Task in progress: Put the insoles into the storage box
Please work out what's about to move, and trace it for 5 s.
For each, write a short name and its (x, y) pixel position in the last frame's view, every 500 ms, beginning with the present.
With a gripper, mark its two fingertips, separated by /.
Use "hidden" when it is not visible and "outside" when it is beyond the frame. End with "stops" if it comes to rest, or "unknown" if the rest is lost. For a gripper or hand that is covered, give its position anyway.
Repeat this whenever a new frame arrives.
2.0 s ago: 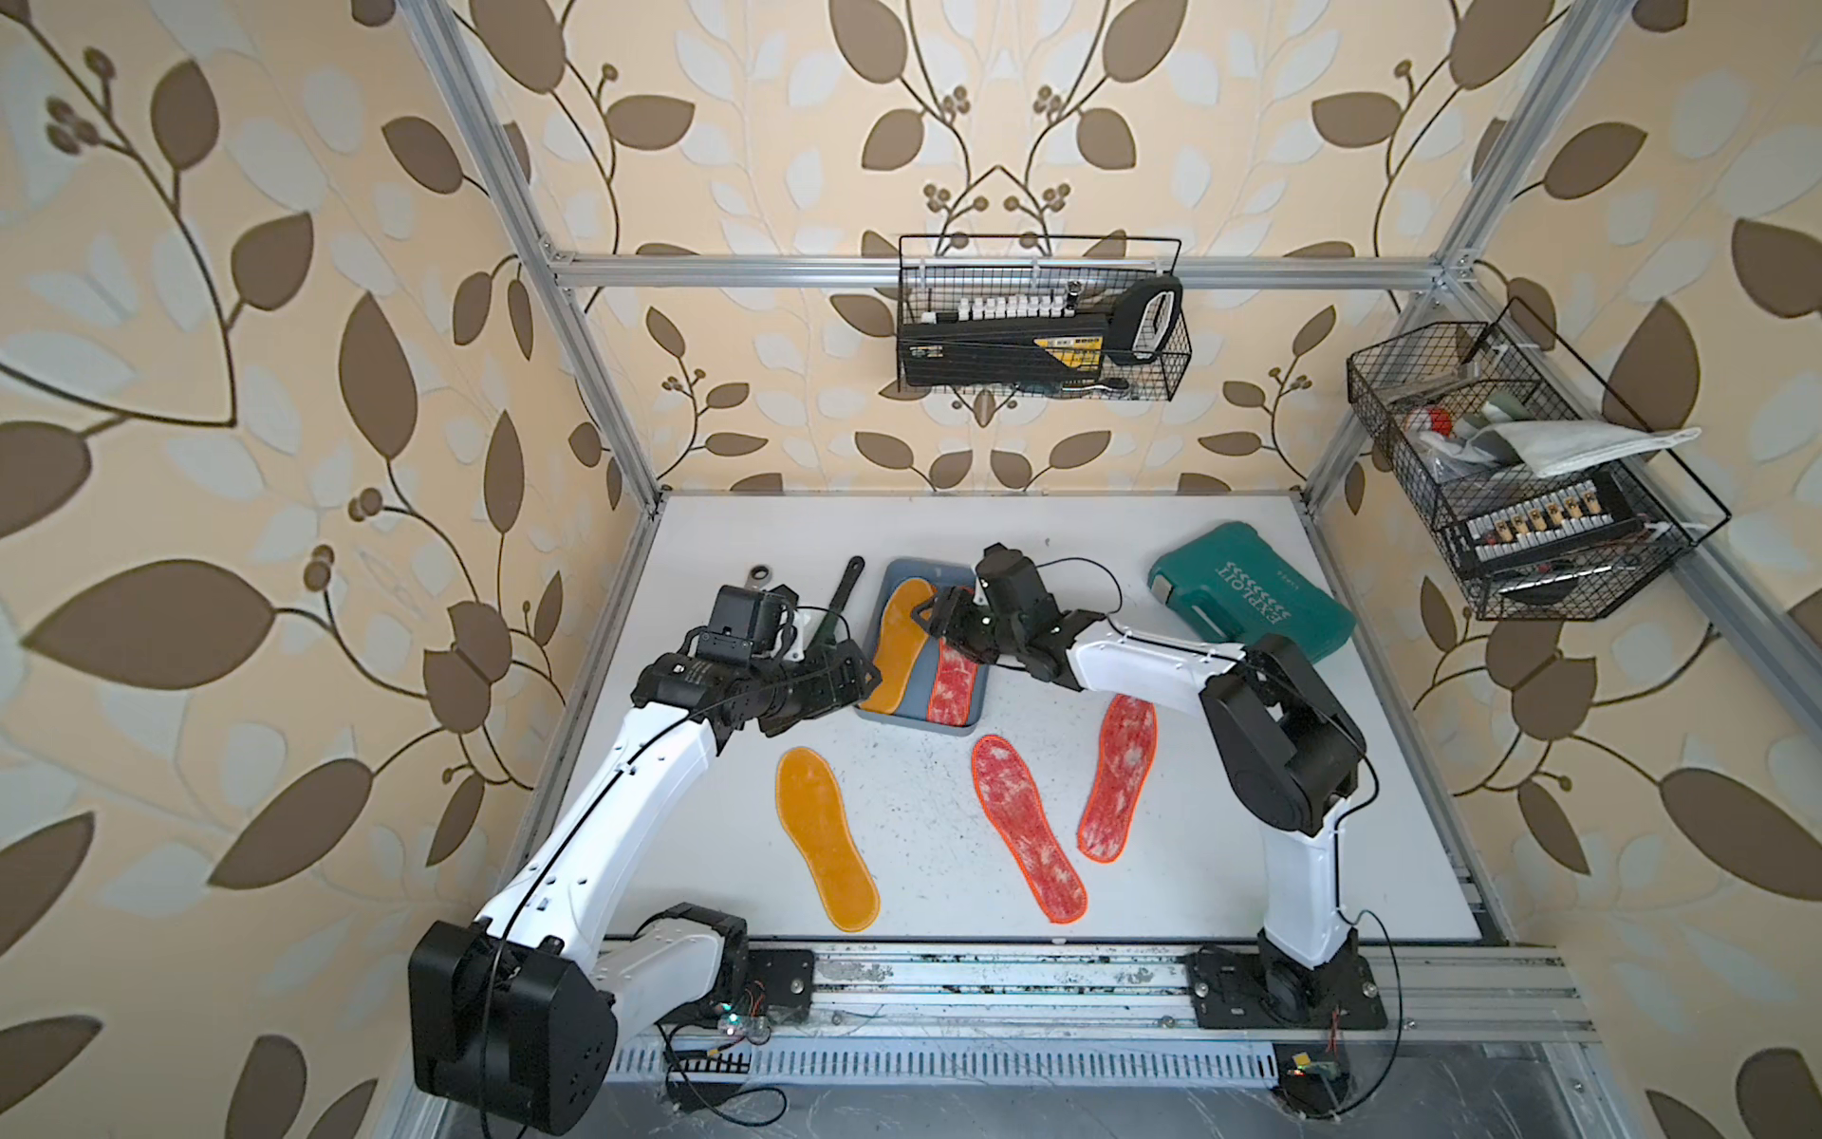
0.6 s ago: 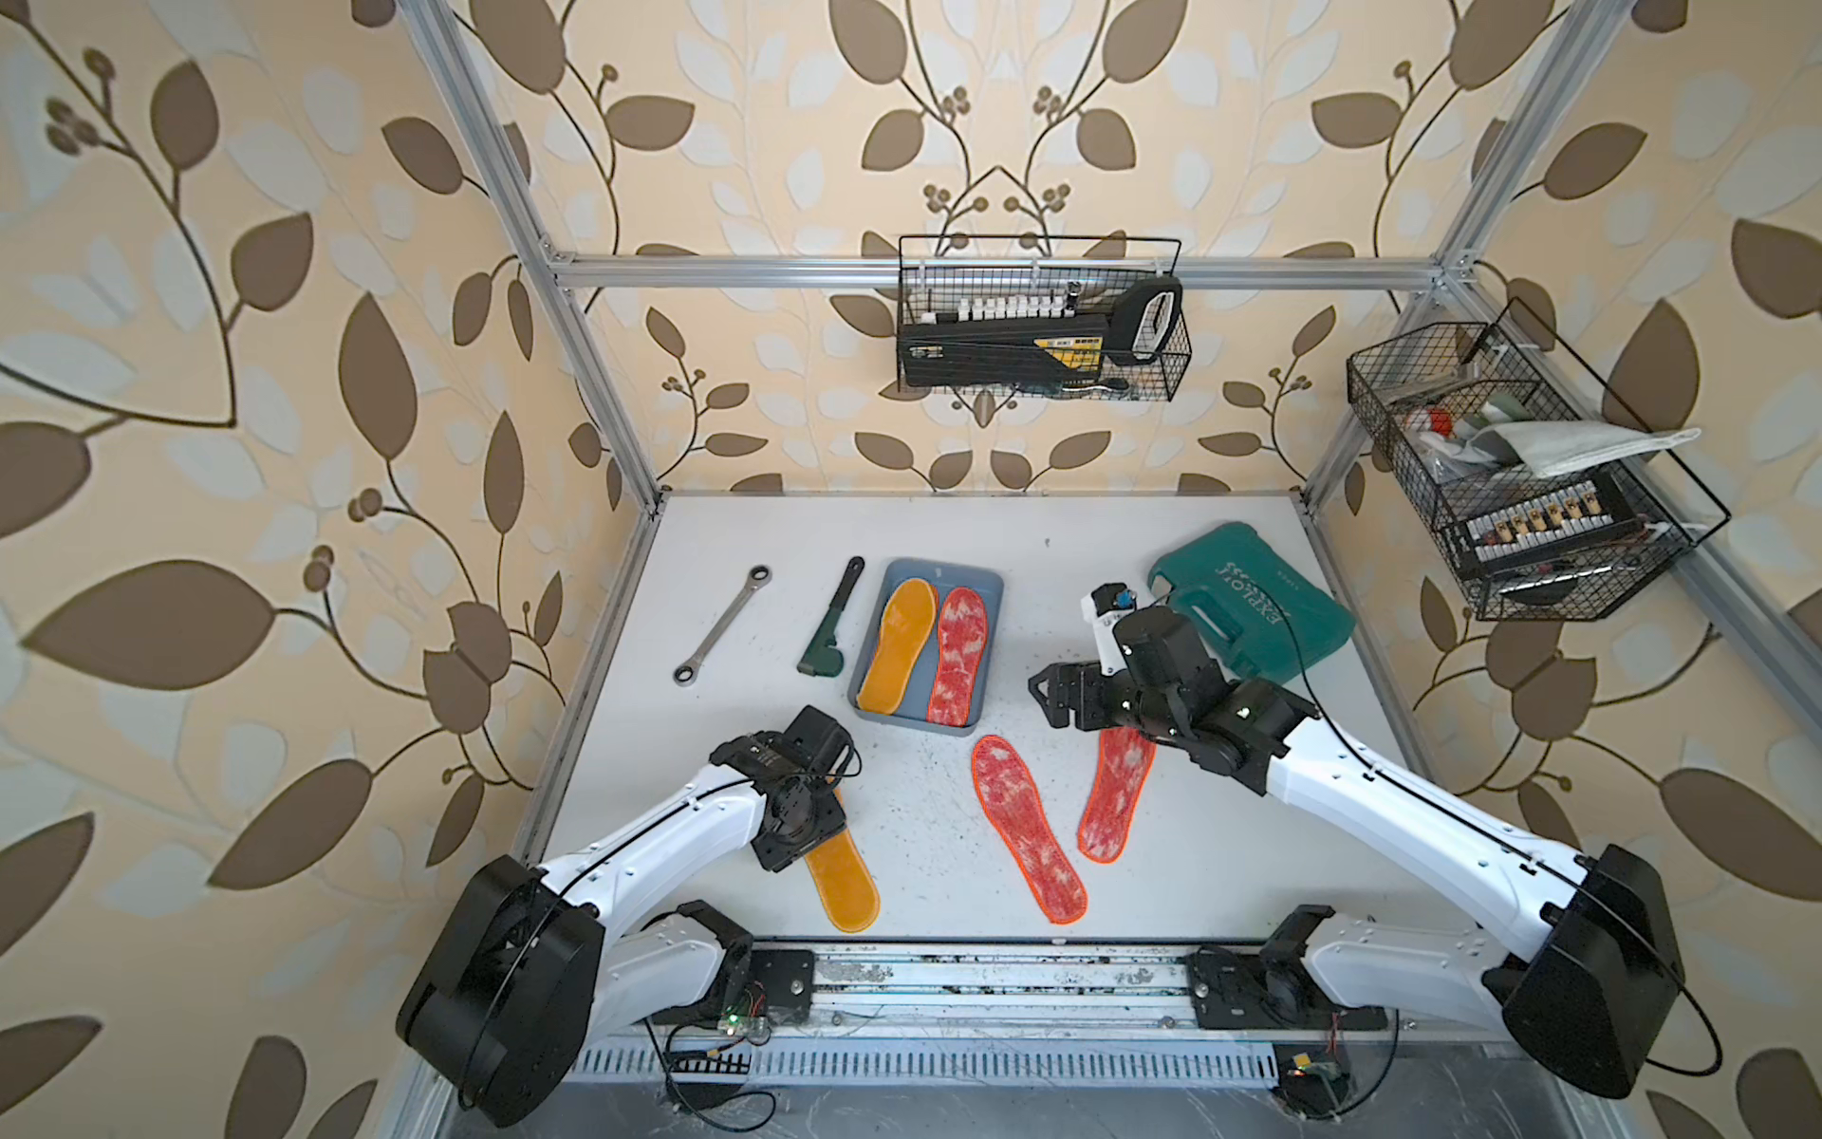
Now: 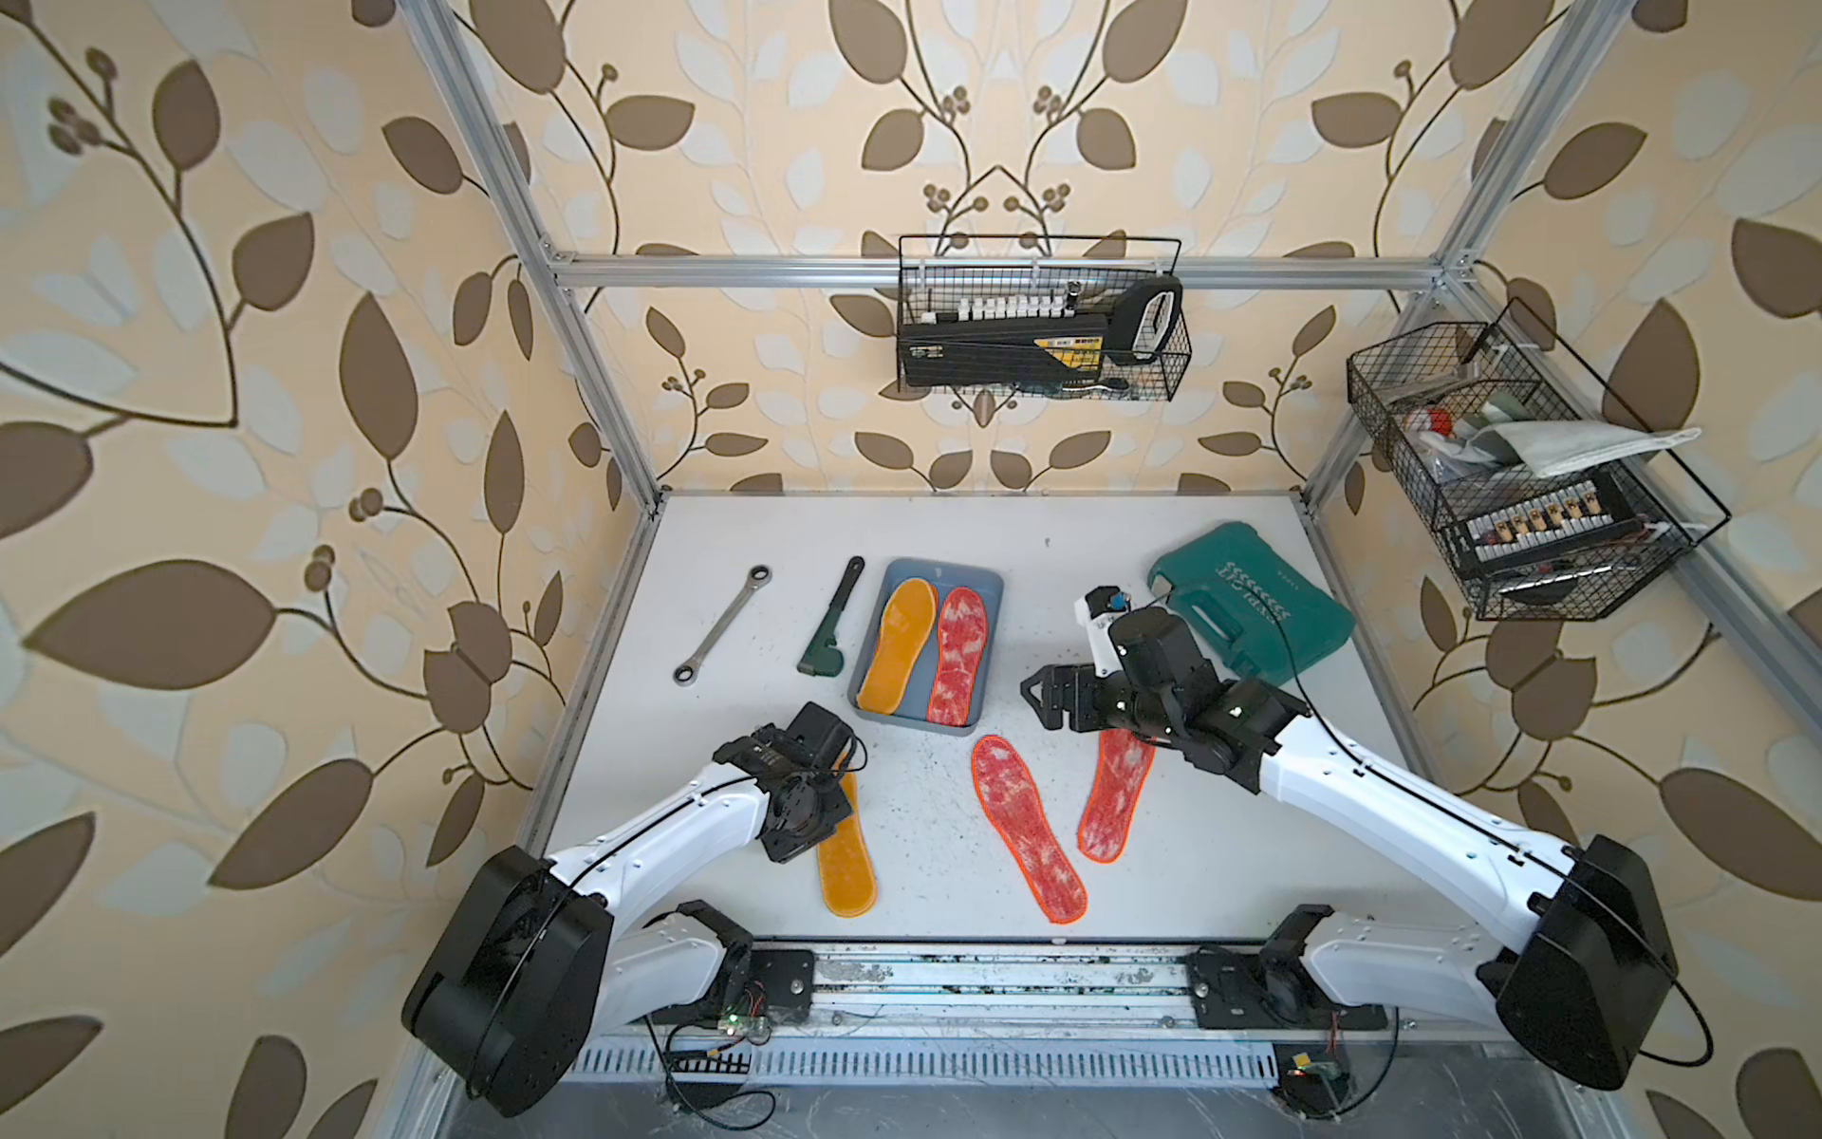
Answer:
orange insole: (834, 820) (845, 792) (881, 762) (916, 731) (947, 703) (957, 689) (961, 680) (944, 643) (946, 639) (955, 643) (962, 646)
robot's left gripper: (818, 830)/(819, 829) (828, 794)/(829, 793) (878, 732)/(880, 732) (907, 714)/(908, 714) (910, 706)/(939, 705) (935, 688)/(948, 688) (944, 675)/(945, 675) (931, 635)/(933, 634) (938, 634)/(939, 634) (947, 641)/(948, 640) (950, 646)/(951, 646)
robot's right gripper: (1023, 688)/(1083, 683) (994, 706)/(1044, 708) (932, 712)/(966, 722) (937, 693)/(943, 697) (962, 679)/(964, 680) (970, 665)/(970, 666) (989, 668)/(999, 675) (1060, 654)/(1082, 665) (1076, 655)/(1099, 669) stops

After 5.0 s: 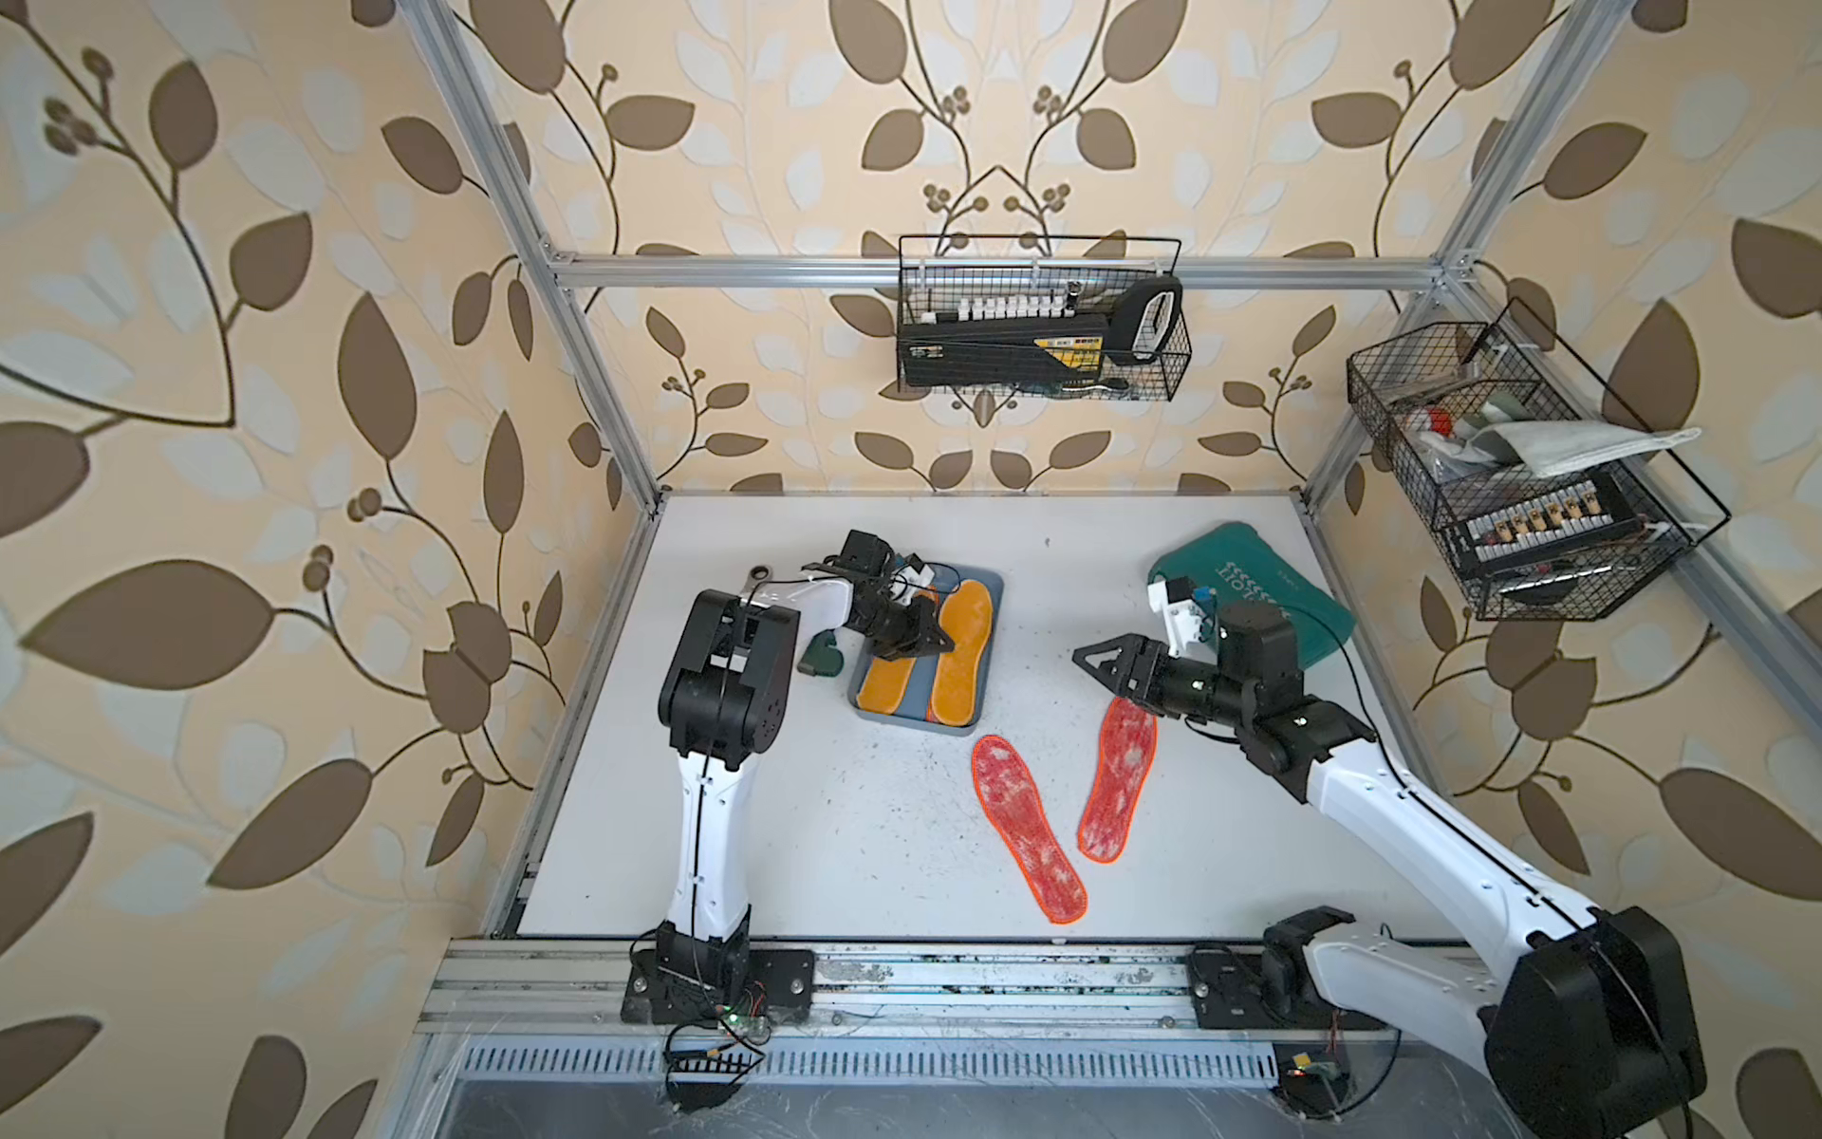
red patterned insole: (1025, 826) (1025, 826) (1025, 826) (1025, 826) (1025, 826) (1025, 826) (1025, 824) (1027, 819) (1024, 792) (1010, 742) (1008, 722)
robot's left gripper: (950, 646)/(951, 646) (942, 649)/(948, 647) (936, 651)/(959, 646) (921, 641)/(954, 638) (906, 637)/(959, 644) (845, 734)/(915, 731) (855, 732)/(922, 725) (860, 736)/(926, 728) (886, 750)/(941, 739) (964, 737)/(988, 732) (992, 714)/(994, 713)
robot's right gripper: (1075, 655)/(1099, 669) (1075, 656)/(1099, 670) (1079, 669)/(1107, 683) (1091, 706)/(1139, 721) (1085, 759)/(1143, 764) (1032, 793)/(1078, 782) (1008, 802)/(1041, 791) (1007, 791)/(1015, 789) (1019, 758)/(1025, 757) (1015, 715)/(1019, 716) (1022, 696)/(1039, 702)

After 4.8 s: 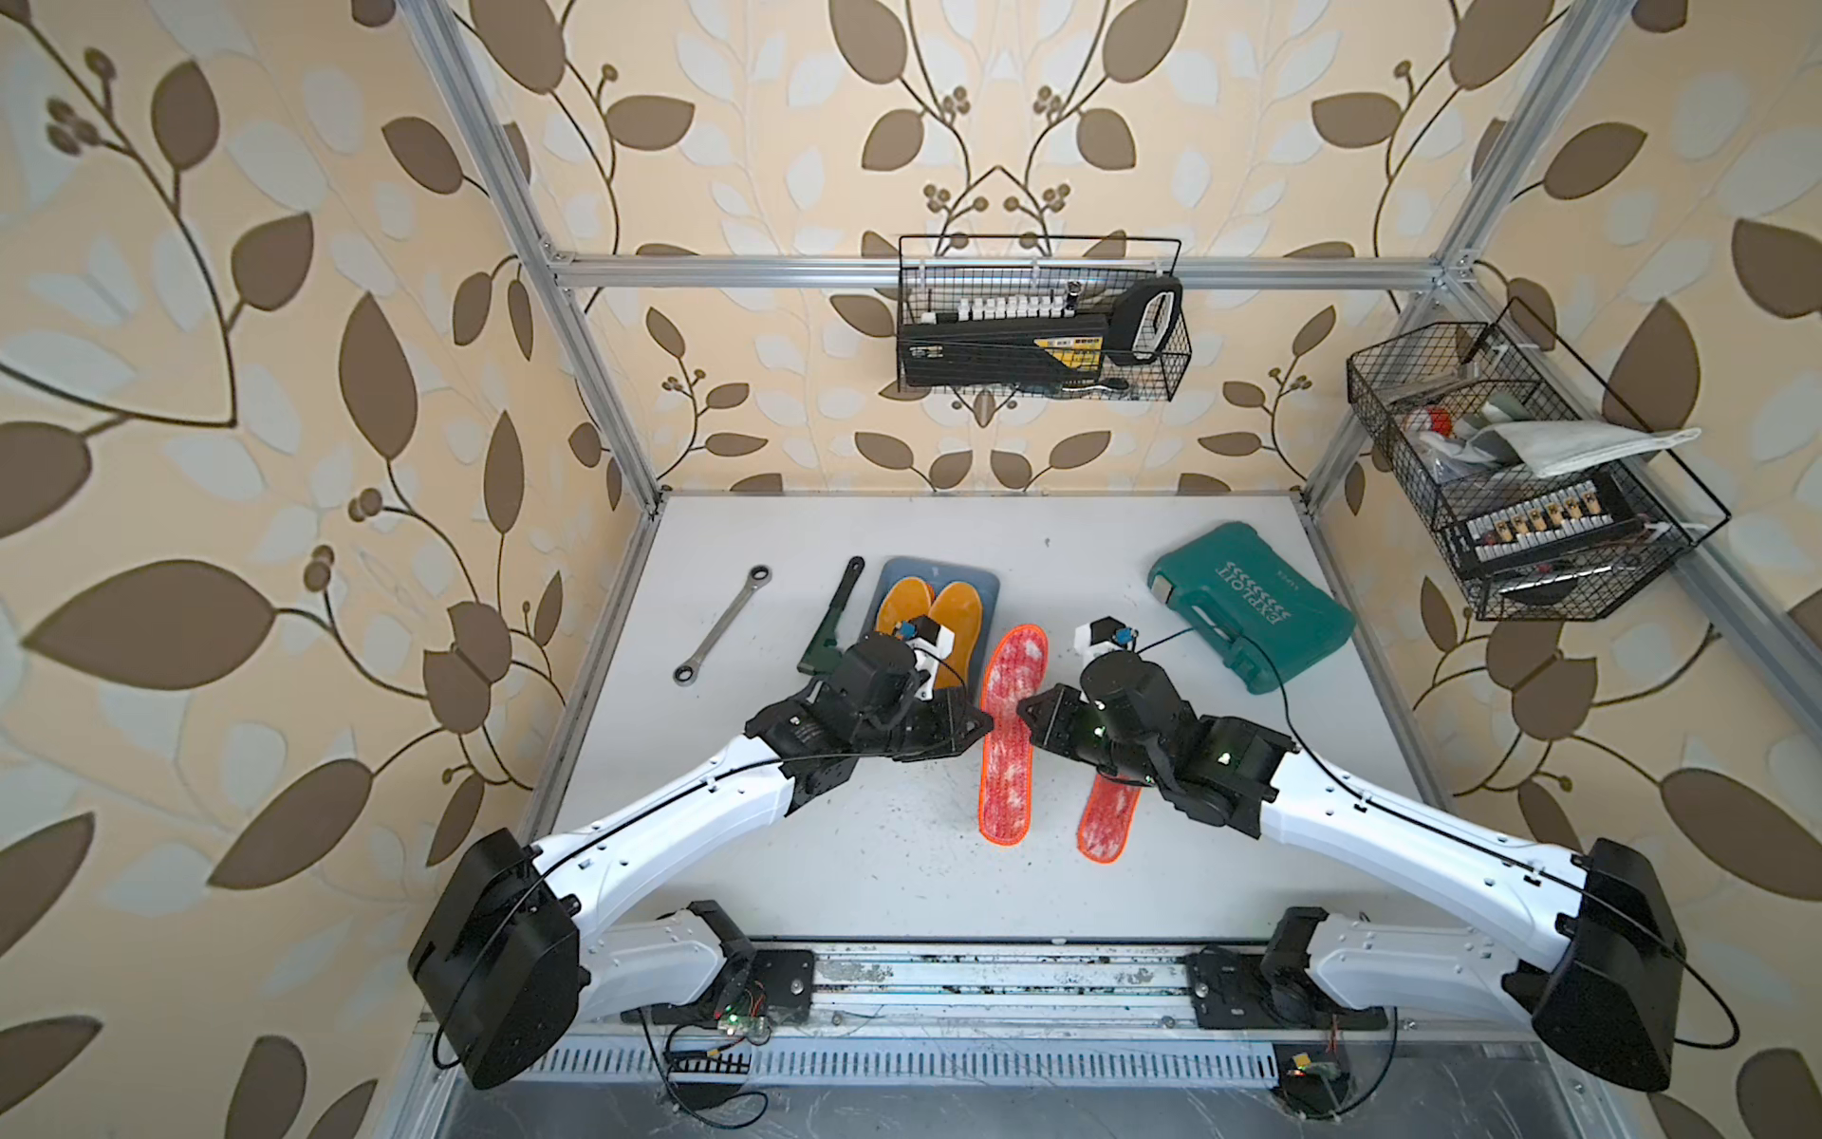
red patterned insole: (1008, 732) (1008, 711) (1005, 703) (962, 664) (919, 627) (909, 633) (898, 638) stops
robot's left gripper: (987, 722)/(988, 721) (987, 702)/(988, 702) (984, 695)/(985, 695) (899, 664)/(948, 658) (820, 654)/(886, 637) (816, 663)/(882, 646) (822, 666)/(887, 648) (824, 666)/(889, 648) (831, 668)/(895, 649) (849, 666)/(909, 646) (863, 667)/(921, 647)
robot's right gripper: (1021, 708)/(1026, 710) (1020, 689)/(1040, 695) (1010, 697)/(1016, 700) (1000, 669)/(1002, 671) (929, 617)/(931, 619) (900, 621)/(902, 623) (897, 632)/(904, 639) (898, 599)/(925, 622) (990, 628)/(1035, 646) (1126, 743)/(1183, 759) (1116, 773)/(1159, 784)

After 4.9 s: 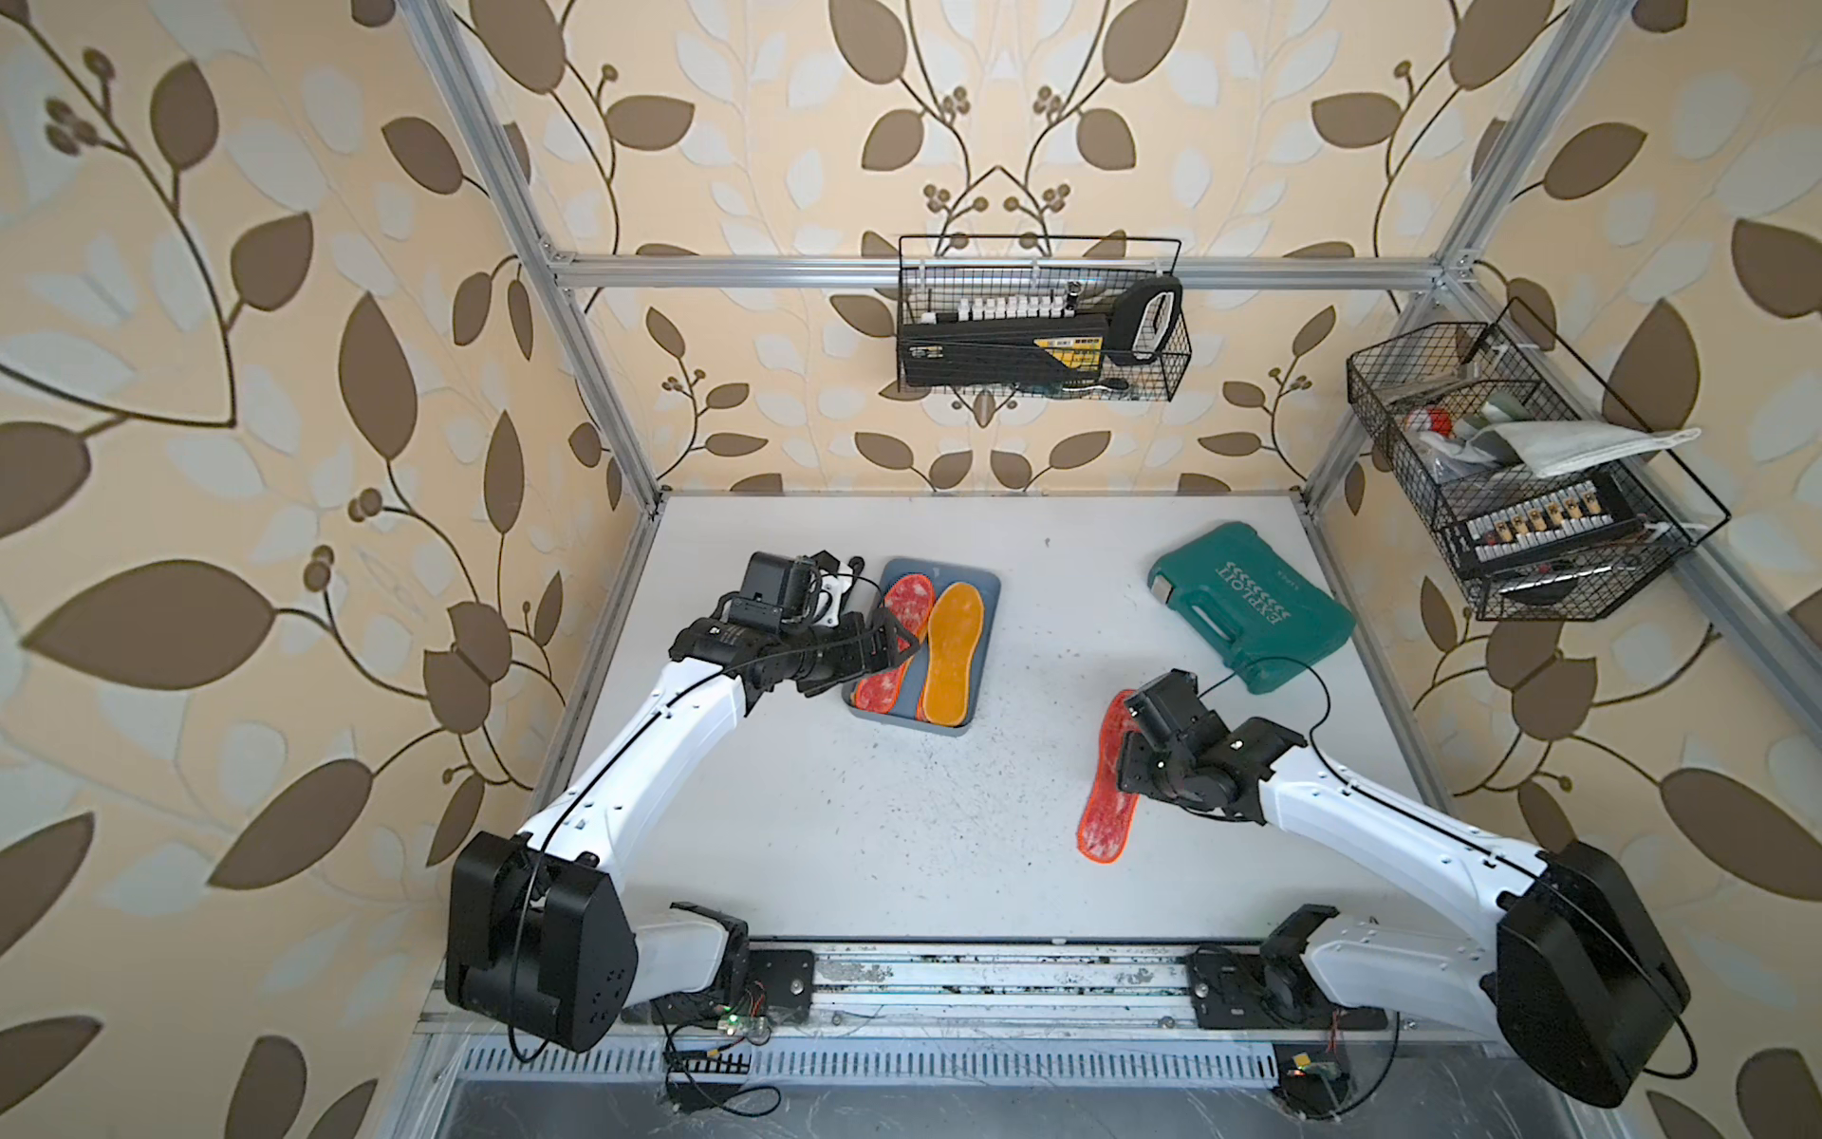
red patterned insole: (1119, 775) (1113, 770) (1105, 762) (1099, 740) (1072, 709) (1041, 680) (1027, 675) (1018, 670) (970, 651) (947, 642) (952, 645)
robot's left gripper: (859, 666)/(917, 645) (866, 669)/(923, 649) (866, 670)/(923, 650) (881, 672)/(937, 653) (961, 678)/(1010, 665) (997, 673)/(1022, 664) (1013, 676)/(1021, 674) (994, 660)/(995, 660) (930, 626)/(931, 625) (939, 642)/(940, 642) (942, 648)/(943, 648)
robot's right gripper: (1120, 766)/(1168, 779) (1114, 781)/(1147, 789) (1112, 764)/(1116, 765) (1119, 745)/(1123, 746) (1075, 713)/(1078, 715) (1055, 687)/(1057, 689) (1045, 682)/(1047, 684) (1054, 676)/(1073, 689) (1075, 667)/(1102, 685) (1086, 662)/(1114, 682) (1090, 662)/(1118, 683)

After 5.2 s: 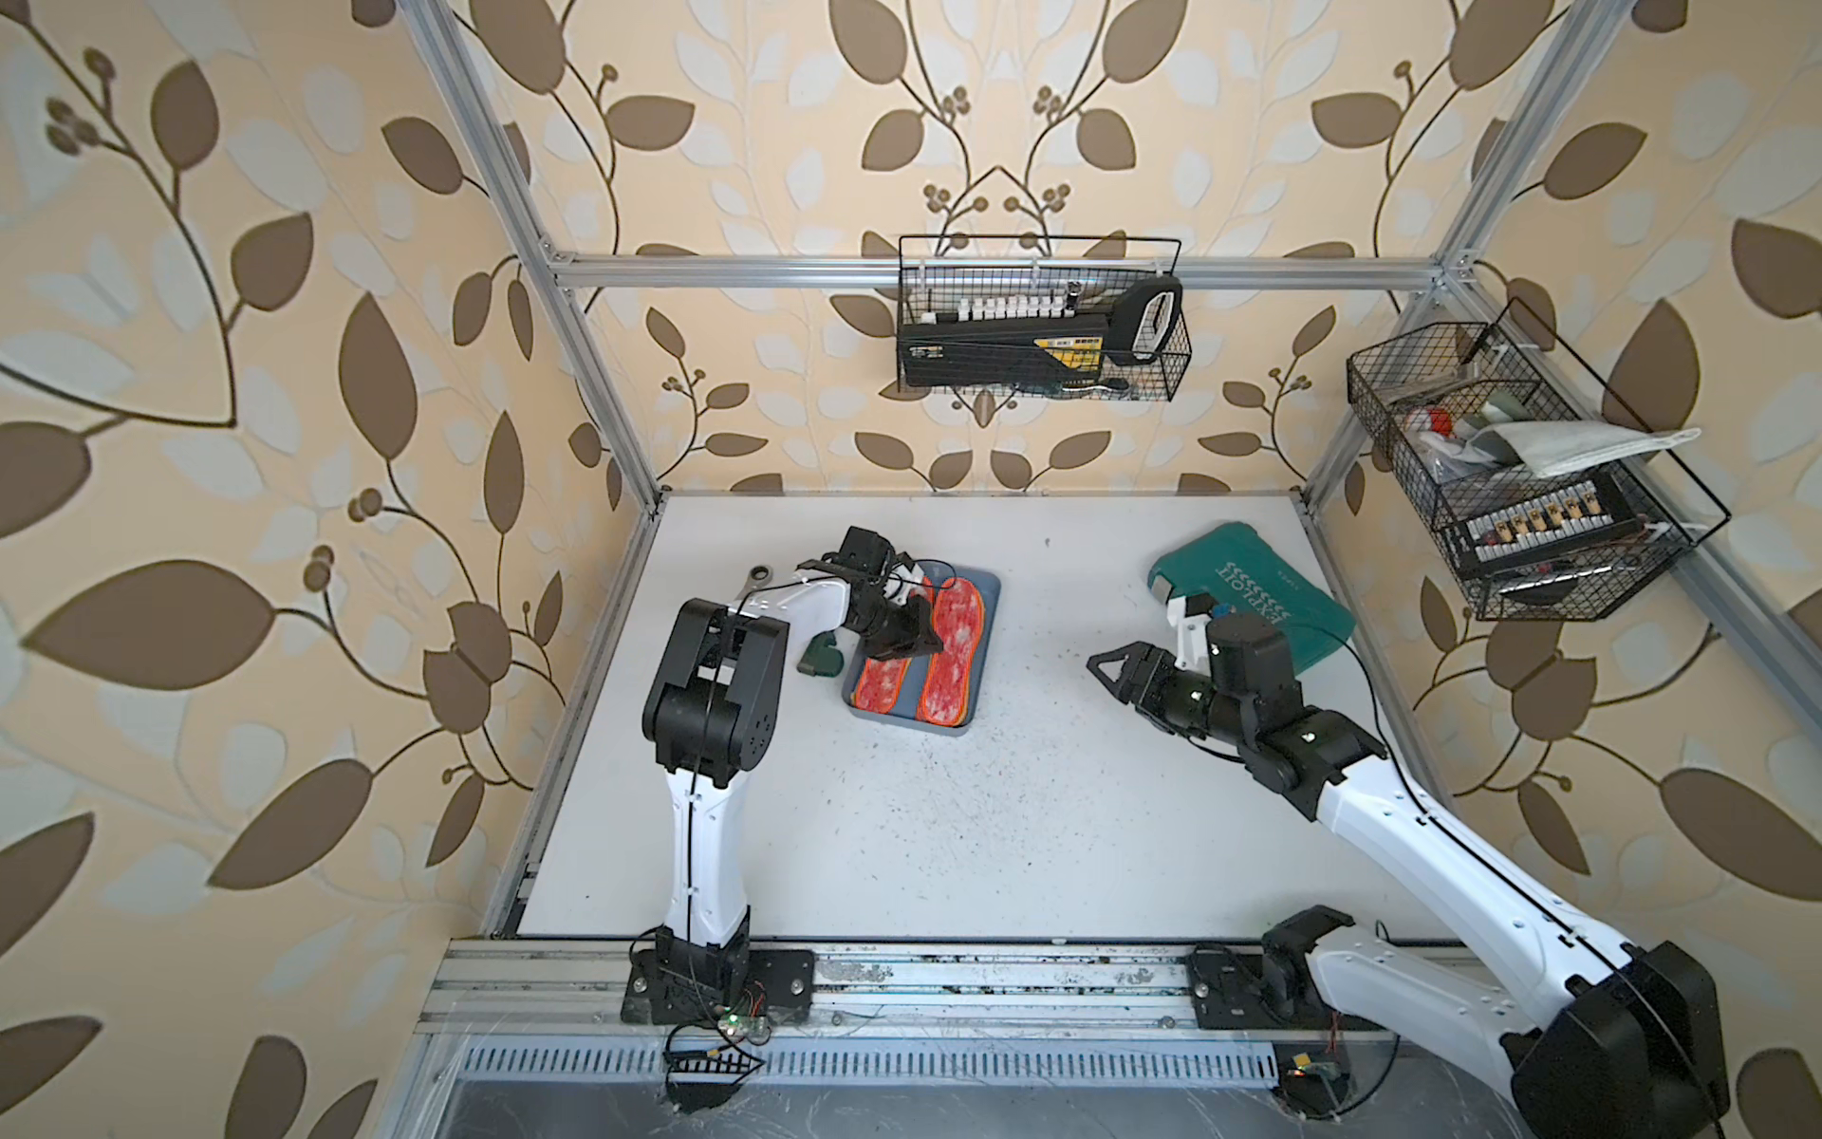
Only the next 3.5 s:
robot's left gripper: (940, 648)/(943, 647) (927, 656)/(947, 650) (901, 631)/(946, 626) (772, 647)/(841, 647) (721, 669)/(789, 666) stops
robot's right gripper: (1090, 662)/(1118, 683) (1090, 662)/(1118, 682) (1093, 660)/(1142, 682) (1162, 637)/(1233, 652) (1167, 656)/(1238, 655) stops

